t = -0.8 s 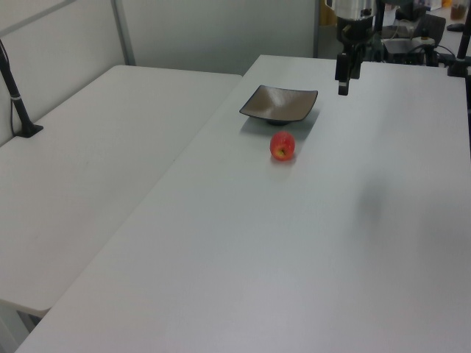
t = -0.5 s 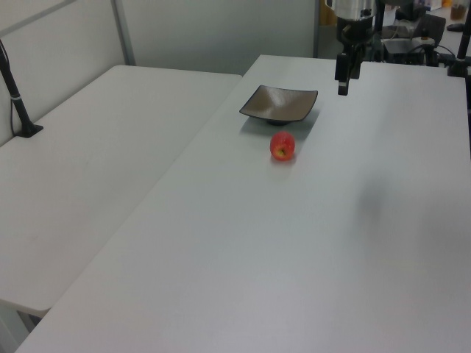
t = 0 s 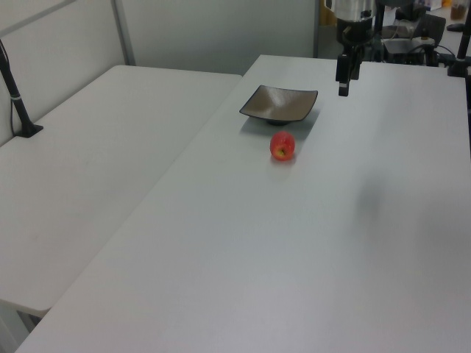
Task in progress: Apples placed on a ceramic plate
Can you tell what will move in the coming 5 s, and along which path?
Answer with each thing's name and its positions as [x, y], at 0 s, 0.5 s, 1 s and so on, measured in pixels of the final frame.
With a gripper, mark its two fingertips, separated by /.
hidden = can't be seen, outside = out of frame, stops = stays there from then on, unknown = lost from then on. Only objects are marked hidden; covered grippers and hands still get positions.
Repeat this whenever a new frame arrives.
red apple: [283, 146] [283, 146] [283, 146] [283, 144] [282, 141] [281, 129] [286, 97] [279, 97] [280, 102] stops
gripper: [353, 80]/[343, 95] [326, 91]/[317, 106] [302, 111]/[294, 129] [292, 124]/[285, 144] [287, 133]/[282, 149] [283, 122]/[278, 138] [292, 88]/[283, 102] [297, 87]/[285, 104] [309, 92]/[298, 110] [330, 73]/[317, 88] [347, 62]/[335, 75]

